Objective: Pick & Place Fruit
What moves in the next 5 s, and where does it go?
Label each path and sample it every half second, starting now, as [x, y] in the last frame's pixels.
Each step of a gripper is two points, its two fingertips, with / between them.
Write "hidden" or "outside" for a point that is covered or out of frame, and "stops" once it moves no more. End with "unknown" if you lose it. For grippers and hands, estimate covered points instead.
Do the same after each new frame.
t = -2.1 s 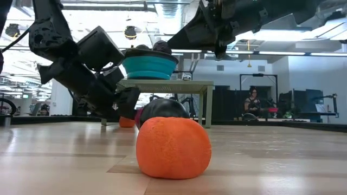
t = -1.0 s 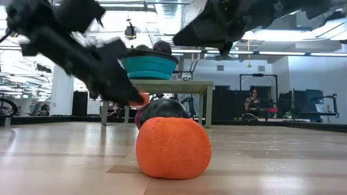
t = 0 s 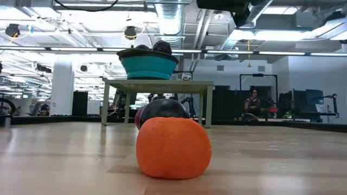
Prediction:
glossy dark plum: [165, 119] [165, 119] [165, 119] [165, 119] [165, 119] [165, 119] [165, 119] [165, 119] [165, 119] [169, 119] [173, 119]
robot's left gripper: outside [144, 37]/[149, 33] [143, 59]/[149, 56] [141, 62]/[149, 58] [142, 53]/[150, 47] outside [114, 17]/[103, 0] [86, 91]/[78, 79] [77, 138]/[69, 129] [85, 126]/[79, 116] [82, 127]/[75, 116]
robot's right gripper: [198, 3]/[198, 3] [196, 2]/[196, 2] [196, 1]/[196, 1] [196, 1]/[196, 1] [196, 3]/[196, 3] [179, 33]/[179, 33] [188, 29]/[188, 29] outside [177, 9]/[170, 30] [147, 85]/[142, 92] [151, 106]/[145, 110]

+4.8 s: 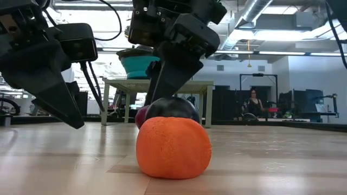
red pomegranate: [150, 119] [150, 119] [151, 112] [152, 70] [145, 20] [140, 4] [137, 0] [136, 2] [131, 22] [130, 26] [132, 13]
robot's left gripper: [82, 127]/[75, 117] [82, 126]/[75, 115] [83, 126]/[76, 114] [100, 53]/[86, 32] outside [147, 2]/outside [146, 0]/outside [145, 1]/outside [130, 44]/[124, 27] [135, 26]/[136, 4] [136, 20]/outside
robot's right gripper: [153, 106]/[146, 111] [146, 111]/[141, 115] [150, 123]/[145, 124] [149, 68]/[144, 80] outside/[136, 24] outside/[129, 5] outside/[126, 0] outside/[124, 13] [177, 46]/[171, 58] [149, 6]/outside outside

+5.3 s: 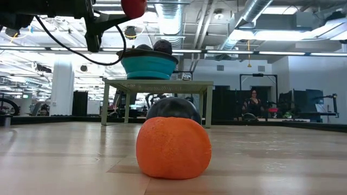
red pomegranate: [134, 5] [133, 5] [133, 5] [133, 5] hidden [148, 19] [147, 40] hidden hidden hidden hidden
robot's left gripper: [136, 14]/outside [136, 13]/outside [136, 13]/outside [138, 11]/outside [136, 37]/[133, 19] [134, 41]/[133, 26] [134, 41]/[133, 25] [135, 41]/[133, 25] [135, 41]/[133, 25] [134, 41]/[132, 25] [124, 18]/outside
robot's right gripper: outside [127, 13]/[138, 1] [126, 12]/[135, 3] [135, 15]/[139, 6] outside [142, 27]/[146, 29] [142, 40]/[147, 41] [143, 42]/[148, 44] [141, 38]/[146, 40] [143, 23]/[147, 25] outside

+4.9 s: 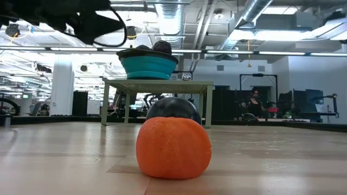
glossy dark plum: [173, 119] [173, 119] [173, 119] [175, 110] [179, 86] [177, 19] [171, 9] [168, 2] [168, 6] [174, 36] [189, 95]
robot's left gripper: [124, 26]/[112, 7] [159, 29]/[148, 7] [196, 97]/[188, 81] [194, 114]/[183, 111] [184, 116]/[176, 109] [173, 21]/outside [163, 3]/outside outside outside [174, 18]/outside [154, 40]/[143, 24]
robot's right gripper: outside [219, 30]/[219, 34] [238, 42]/[240, 47] [234, 38]/[236, 42] [237, 42]/[238, 48] [244, 50]/[246, 64] [160, 21]/[183, 21] outside outside [184, 27]/[179, 36] [186, 95]/[181, 104]

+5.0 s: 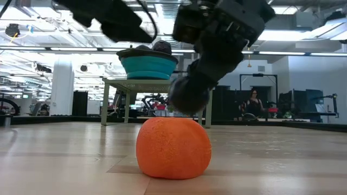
glossy dark plum: [189, 95] [171, 106] [153, 118] [156, 118] [154, 118] [158, 118] [156, 118] [152, 61] [148, 4] [146, 13] [143, 33]
robot's left gripper: [154, 40]/[143, 24] [134, 51]/[121, 29] [125, 47]/[105, 18] [128, 51]/[121, 23] [151, 89]/[153, 71] [163, 108]/[176, 101] [172, 116]/[176, 116] [166, 122]/[164, 125] [161, 15]/outside [144, 27]/[152, 20] [144, 58]/[151, 53]
robot's right gripper: [186, 95]/[181, 104] [162, 123]/[160, 127] [156, 120]/[155, 128] [206, 93]/[202, 94] [211, 59]/[215, 80] [208, 65]/[212, 84] [210, 63]/[214, 83] [212, 62]/[215, 83] [208, 65]/[212, 84] [195, 65]/[204, 83] [189, 68]/[198, 85]

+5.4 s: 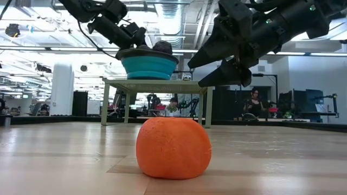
orange tangerine: [173, 148] [173, 148] [173, 148] [173, 148] [173, 148] [173, 148] [176, 149] [162, 88] [140, 7] [146, 22] [152, 37]
robot's left gripper: [145, 61]/[153, 55] [147, 60]/[155, 53] [148, 59]/[155, 52] [145, 48]/[152, 40] [147, 25]/[148, 14] [105, 24]/[100, 2] [79, 54]/[75, 33] [82, 52]/[79, 31] [82, 52]/[79, 30] [84, 51]/[81, 30] [84, 49]/[82, 28]
robot's right gripper: [188, 66]/[198, 85] [188, 66]/[198, 85] [188, 67]/[198, 85] [188, 67]/[198, 85] [199, 60]/[197, 82] [209, 49]/[164, 70] [208, 155]/[148, 142] [189, 165]/[155, 156] outside/[131, 0] [143, 22]/[146, 27] [146, 33]/[151, 39]

